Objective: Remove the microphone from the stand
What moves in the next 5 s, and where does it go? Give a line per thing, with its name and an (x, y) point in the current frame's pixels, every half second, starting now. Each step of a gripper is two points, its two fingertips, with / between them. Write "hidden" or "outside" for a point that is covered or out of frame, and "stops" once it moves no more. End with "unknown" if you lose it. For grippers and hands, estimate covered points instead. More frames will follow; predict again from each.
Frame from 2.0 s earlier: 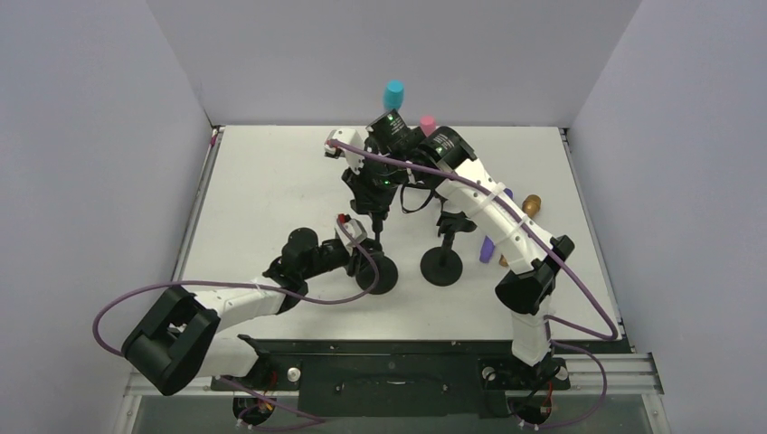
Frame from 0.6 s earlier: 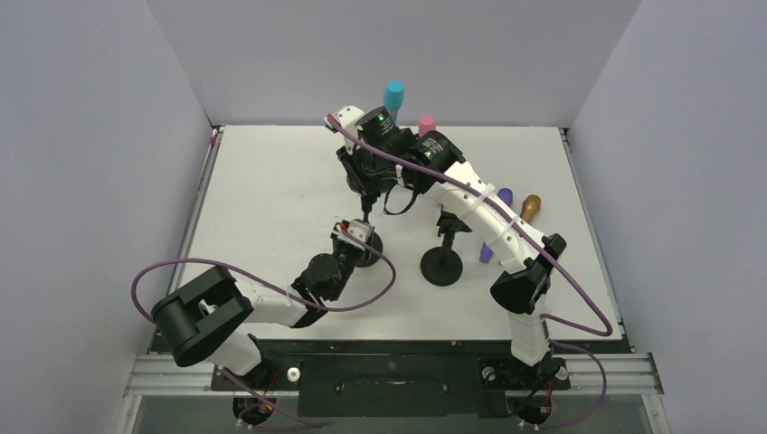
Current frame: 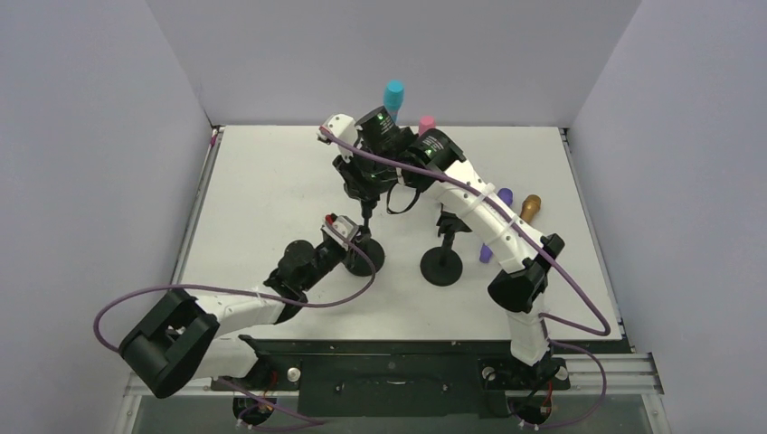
robot's left gripper: (368, 230)/(370, 232) (364, 230)/(378, 246) (326, 215)/(356, 230) (282, 185)/(320, 186) (303, 168)/(338, 166) (310, 175)/(344, 168) (312, 211)/(344, 204) (309, 216)/(341, 209) (307, 215)/(340, 208) (301, 215)/(335, 208) (282, 208)/(315, 198)
robot's right gripper: (350, 195)/(352, 193) (347, 200)/(349, 198) (345, 199)/(347, 197) (345, 201)/(347, 199) (343, 198)/(345, 196) (342, 196)/(344, 194) (341, 201)/(343, 200) (343, 212)/(345, 211) (344, 213)/(346, 211) (338, 217)/(353, 209) (339, 217)/(355, 208)

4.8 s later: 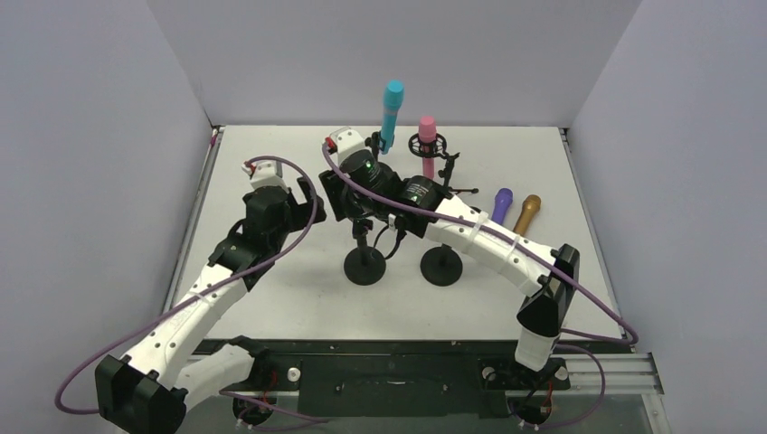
black round-base stand with spring clip: (364, 248) (363, 249) (383, 247) (399, 246) stops
robot's left gripper: (288, 209)/(322, 200) (279, 207)/(312, 197) (280, 207)/(313, 197) (284, 208)/(316, 199) (290, 202)/(322, 193) (313, 164)/(346, 157) (306, 169)/(339, 163) (297, 175)/(331, 170) stops
robot's right gripper: (333, 204)/(350, 195) (348, 222)/(351, 220) (365, 216)/(367, 215) (390, 213)/(393, 212) (379, 209)/(401, 199) (383, 154)/(413, 147) (380, 112)/(410, 107) (374, 108)/(404, 103) (373, 105)/(402, 101) (373, 107)/(393, 103) (374, 104)/(388, 101)

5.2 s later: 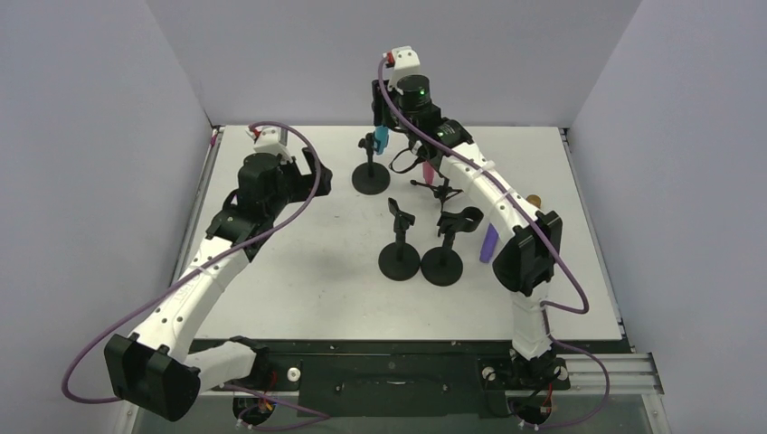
black round-base stand with ring clip: (370, 169) (338, 203) (336, 247) (337, 251) (338, 252) (338, 252) (338, 252) (339, 252) (344, 248) stops
blue microphone: (385, 117) (353, 151) (343, 187) (350, 193) (352, 195) (352, 195) (349, 192) (350, 192) (354, 188) (358, 166) (383, 138)
robot's left gripper: (297, 177)/(331, 172) (293, 181)/(325, 172) (282, 207)/(313, 200) (310, 215)/(336, 232) (327, 218)/(341, 244) (333, 221)/(342, 238) (338, 227)/(345, 239) (341, 231)/(343, 235) (346, 229)/(349, 234) stops
robot's right gripper: (372, 106)/(386, 103) (344, 141)/(356, 136) (332, 184)/(341, 173) (343, 195)/(349, 183) (345, 196)/(349, 184) (345, 197)/(350, 184) (342, 193)/(346, 181) (342, 193)/(347, 181) (345, 186)/(351, 175) (350, 160)/(357, 149) (370, 131)/(380, 120)

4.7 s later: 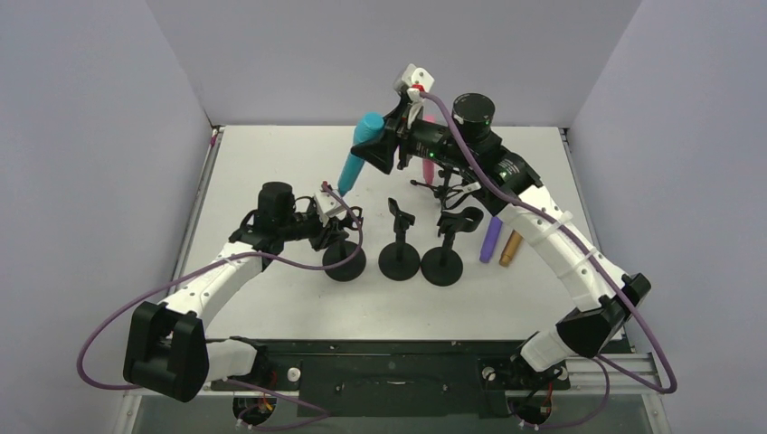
blue microphone: (360, 151) (404, 126) (445, 129) (486, 133) (526, 136) (538, 172) (545, 210) (530, 234) (522, 242) (522, 238) (521, 233)
robot's left gripper: (347, 229)/(349, 234) (348, 227)/(350, 231) (348, 218)/(351, 224) (335, 202)/(354, 228) (324, 187)/(348, 211) (300, 151)/(335, 167) (297, 167)/(333, 178) (305, 183)/(339, 193) (306, 185)/(339, 196) stops
robot's right gripper: (353, 148)/(361, 136) (399, 118)/(411, 110) (485, 107)/(502, 106) (502, 115)/(519, 115) (523, 118)/(541, 120) (557, 137)/(575, 143) (547, 184)/(562, 191) (529, 214)/(542, 220) (520, 223)/(532, 229) (524, 218)/(535, 225) (526, 210)/(537, 217)

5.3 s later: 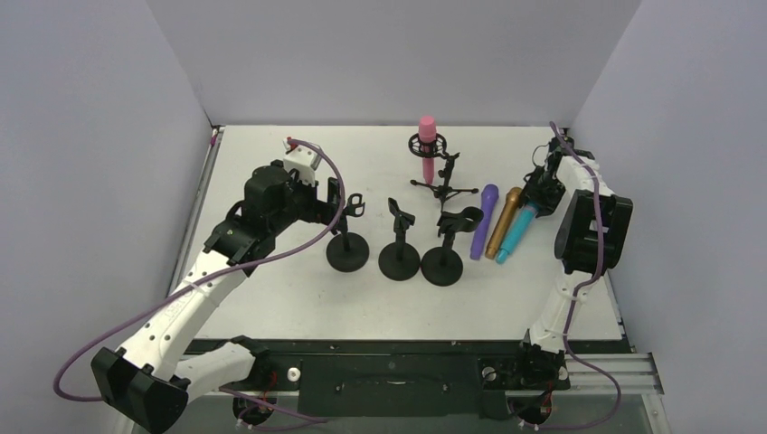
robot's left gripper: (311, 189)/(345, 201) (312, 190)/(346, 202) (312, 190)/(345, 202) (312, 190)/(345, 202) (312, 193)/(345, 204) (312, 193)/(346, 204) (320, 196)/(352, 208) (318, 194)/(351, 205) (317, 170)/(353, 179) (320, 146)/(356, 153) (325, 139)/(359, 144)
robot's right gripper: (521, 209)/(532, 215) (520, 207)/(531, 214) (520, 205)/(533, 213) (521, 205)/(533, 213) (524, 199)/(537, 207) (529, 188)/(542, 197) (511, 175)/(525, 183) (468, 116)/(487, 119) (447, 141)/(467, 138) (436, 161)/(453, 156) (437, 166)/(446, 163)

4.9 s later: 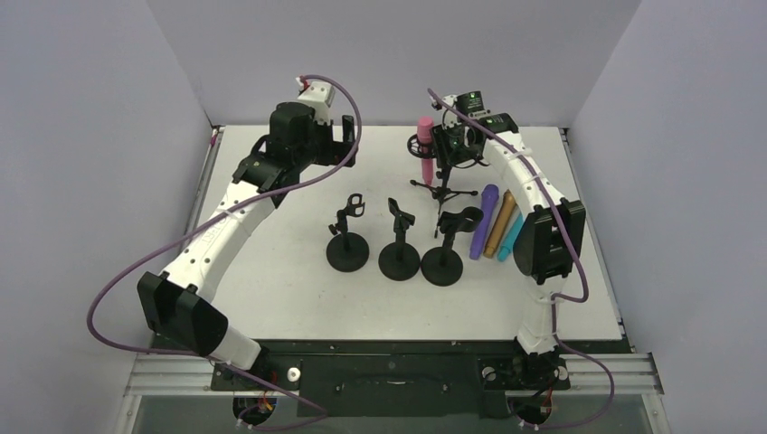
pink microphone: (427, 149) (413, 148) (397, 148) (381, 148) (369, 146) (362, 151) (361, 148) (363, 143) (360, 132) (356, 125) (350, 121)
black tripod stand with shock mount: (437, 176) (425, 175) (410, 173) (395, 172) (384, 169) (379, 173) (378, 170) (381, 167) (379, 165) (378, 166) (376, 171)
robot's left gripper: (323, 141)/(358, 146) (334, 138)/(367, 143) (345, 125)/(376, 135) (346, 120)/(367, 134) (359, 124)/(373, 139) (358, 125)/(371, 140) (362, 128)/(369, 136) (365, 124)/(373, 132) (360, 114)/(369, 123) (355, 110)/(365, 119) (346, 103)/(356, 113)
robot's right gripper: (437, 166)/(448, 163) (430, 165)/(438, 162) (404, 166)/(412, 161) (396, 162)/(403, 157) (386, 160)/(392, 154) (380, 166)/(386, 159) (378, 162)/(385, 155) (382, 159)/(388, 152) (381, 156)/(387, 149) (379, 158)/(386, 152) (376, 163)/(383, 157)

